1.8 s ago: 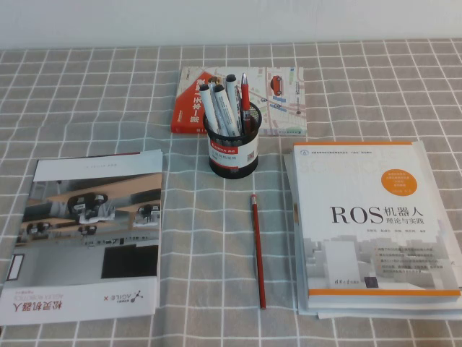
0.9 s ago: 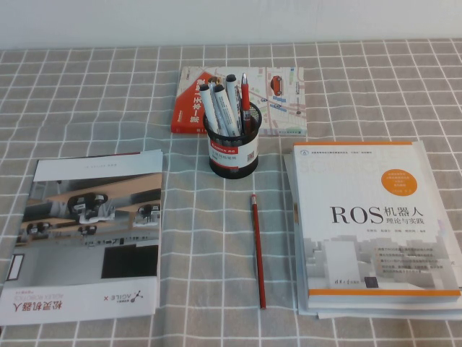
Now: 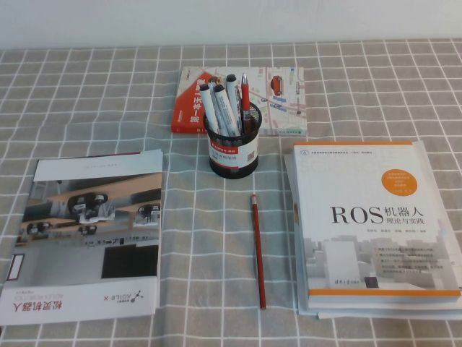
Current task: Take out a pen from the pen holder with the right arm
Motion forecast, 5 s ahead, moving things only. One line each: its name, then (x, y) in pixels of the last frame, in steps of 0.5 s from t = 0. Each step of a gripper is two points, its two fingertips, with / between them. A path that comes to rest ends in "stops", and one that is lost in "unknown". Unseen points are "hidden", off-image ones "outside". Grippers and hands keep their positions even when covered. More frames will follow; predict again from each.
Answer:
black robot gripper: outside outside (450, 242)/(452, 231) (355, 199)/(357, 189) (288, 145)/(289, 133) (260, 114)/(264, 98) (236, 123)/(249, 105) (225, 133)/(241, 114) (231, 120)/(242, 100) (235, 108)/(242, 87) (232, 101)/(240, 80)

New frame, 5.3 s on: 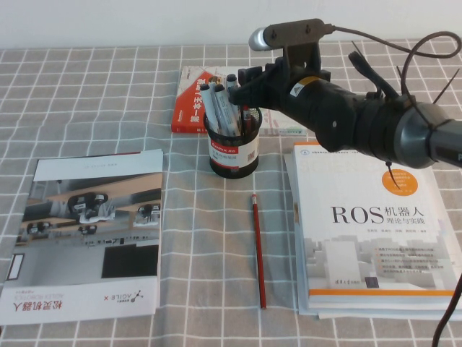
red pen: (246, 116) (246, 116) (246, 116) (245, 116) (245, 116) (246, 116) (246, 105) (252, 77) (271, 104) (282, 198) (272, 237)
black robot gripper: (230, 98)/(240, 75) (227, 108)/(235, 87) (225, 108)/(236, 86) (223, 108)/(236, 86) (222, 109)/(234, 87) (221, 109)/(235, 89) (220, 99)/(235, 80) (224, 62)/(233, 46) (238, 64)/(236, 51) (246, 142)/(243, 131) (243, 185)/(242, 176)

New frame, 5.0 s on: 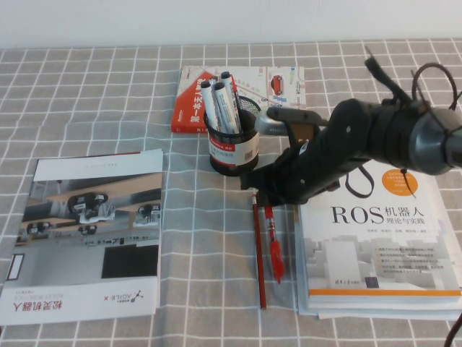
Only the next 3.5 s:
red pen: (272, 237) (271, 240) (263, 241) stops
black robot gripper: (243, 185)/(242, 176) (254, 177)/(252, 165) (282, 145)/(277, 131) (352, 192)/(349, 179) (423, 240)/(420, 227) outside outside outside

